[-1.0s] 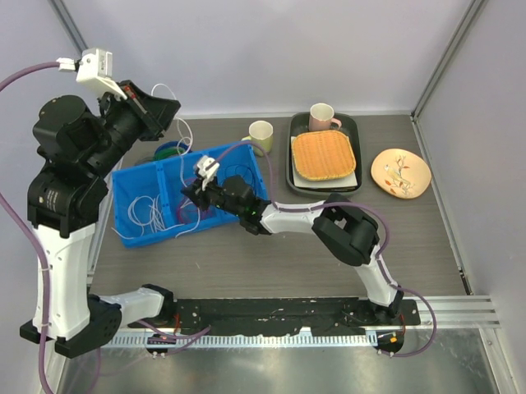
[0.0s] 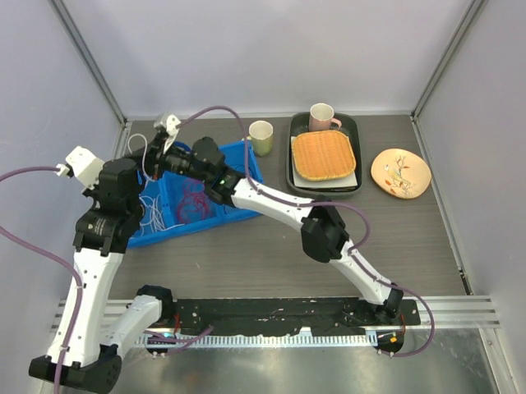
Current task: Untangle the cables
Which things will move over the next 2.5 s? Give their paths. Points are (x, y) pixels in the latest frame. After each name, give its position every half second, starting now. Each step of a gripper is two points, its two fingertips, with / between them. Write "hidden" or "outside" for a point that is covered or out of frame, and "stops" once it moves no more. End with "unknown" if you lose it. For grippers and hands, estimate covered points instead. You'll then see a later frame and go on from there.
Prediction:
white cable: (148, 199) (147, 210) stops
robot's left gripper: (115, 183)/(116, 182) (128, 198)/(128, 198) (136, 195)/(136, 194) (133, 208)/(148, 184) (166, 192)/(189, 174) (197, 217)/(226, 209)
robot's right gripper: (122, 161)/(122, 160) (132, 194)/(133, 193) (149, 198)/(156, 190) (191, 181)/(212, 165) (284, 174)/(314, 173) (335, 212)/(362, 222)

